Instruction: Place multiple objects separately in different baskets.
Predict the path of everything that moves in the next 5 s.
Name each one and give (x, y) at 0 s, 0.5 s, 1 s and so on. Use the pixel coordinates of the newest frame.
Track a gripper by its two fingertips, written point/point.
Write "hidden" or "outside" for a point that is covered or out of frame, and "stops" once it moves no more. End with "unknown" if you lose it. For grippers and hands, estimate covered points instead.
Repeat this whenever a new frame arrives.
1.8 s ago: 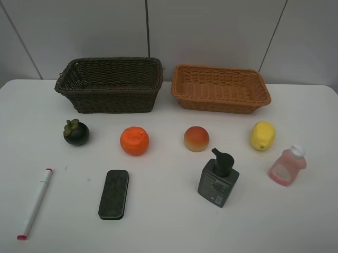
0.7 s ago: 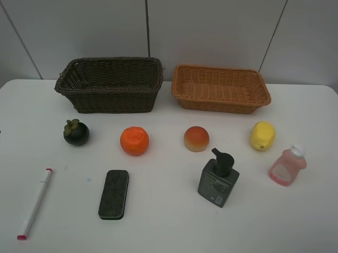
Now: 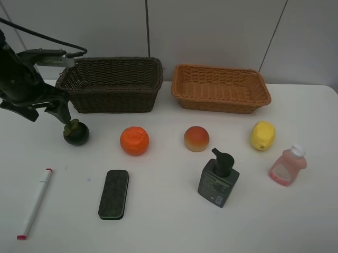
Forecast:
dark mangosteen: (77, 132) (77, 132) (76, 132) (77, 130) (134, 74) (203, 60) (209, 73) (213, 85) stops
left gripper: (35, 121)/(69, 123) (50, 129)/(81, 133) (61, 135)/(89, 140) (64, 134)/(91, 138) (125, 81)/(147, 82) (193, 64)/(215, 65) (191, 65)/(217, 69) (185, 64)/(215, 69) (148, 76)/(181, 85) (115, 119)/(146, 132) (110, 124)/(139, 139)

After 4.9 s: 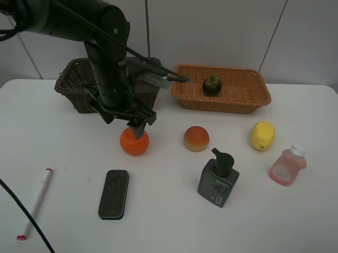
dark mangosteen: (212, 85) (212, 85) (212, 85) (212, 85) (212, 85) (212, 85) (212, 85) (214, 86) (219, 88) (224, 90) (223, 92)
orange: (135, 141) (135, 141) (135, 141) (135, 142) (136, 142) (152, 115) (184, 74) (197, 75) (199, 81) (201, 87) (201, 87)
left gripper: (108, 123)/(138, 139) (116, 127)/(145, 139) (118, 133)/(146, 145) (120, 140)/(147, 151) (122, 146)/(148, 157) (137, 119)/(166, 128) (170, 79)/(200, 85) (184, 73)/(212, 78) (184, 69)/(213, 73) (183, 65)/(213, 68) (149, 74)/(186, 77)

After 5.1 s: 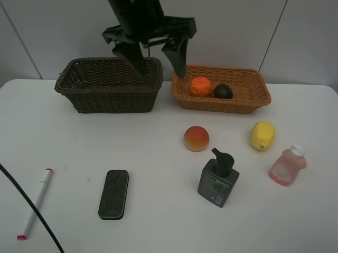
black and blue board eraser: (114, 195) (114, 195) (114, 195) (114, 195) (115, 193) (128, 149) (146, 79) (131, 83) (116, 88) stops
left gripper: (143, 75)/(181, 78) (116, 132)/(153, 138) (91, 186)/(128, 194) (96, 186)/(130, 196) (100, 183)/(129, 193) (117, 142)/(142, 147) (136, 72)/(160, 73) (126, 68)/(151, 67) (115, 63)/(142, 61) (105, 65)/(134, 63) (62, 87)/(98, 84)

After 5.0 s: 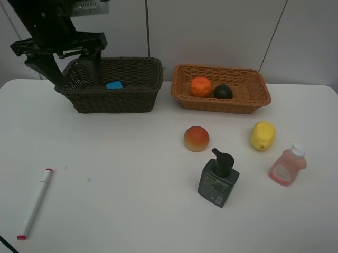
white marker with red ends: (35, 204) (35, 204) (35, 204) (35, 204) (35, 204) (35, 204) (37, 205) (39, 206) (46, 194) (73, 142) (100, 91)
left gripper: (62, 87)/(98, 84) (47, 132)/(84, 135) (39, 168)/(75, 174) (32, 171)/(70, 174) (24, 180)/(63, 182) (23, 190)/(62, 192) (29, 193)/(60, 196) (35, 195)/(56, 196) (45, 183)/(56, 184) (66, 129)/(76, 129) (88, 74)/(96, 74)

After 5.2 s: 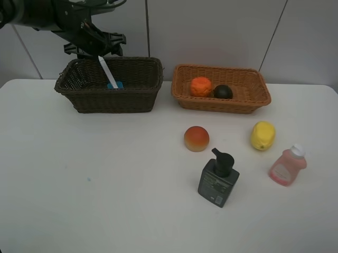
white marker with red ends: (109, 74) (96, 90) stops
left gripper: (95, 56)/(102, 56) (84, 52)/(114, 47) (37, 76)/(75, 75) outside outside outside outside outside outside outside outside

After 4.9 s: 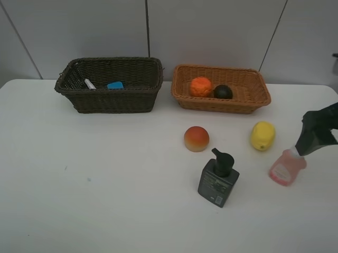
pink bottle with white cap: (288, 166) (288, 166) (288, 166) (288, 166) (288, 168) (288, 170) (249, 136) (199, 93) (150, 51) (146, 65) (148, 74)
right gripper: (299, 154)/(337, 143) (287, 164)/(327, 152) (277, 168)/(315, 155) (271, 174)/(308, 159) (276, 175)/(306, 163) (283, 175)/(304, 166) (245, 140)/(263, 135) (195, 96)/(212, 94) (146, 52)/(162, 53) (129, 51)/(151, 54) (140, 44)/(169, 45)

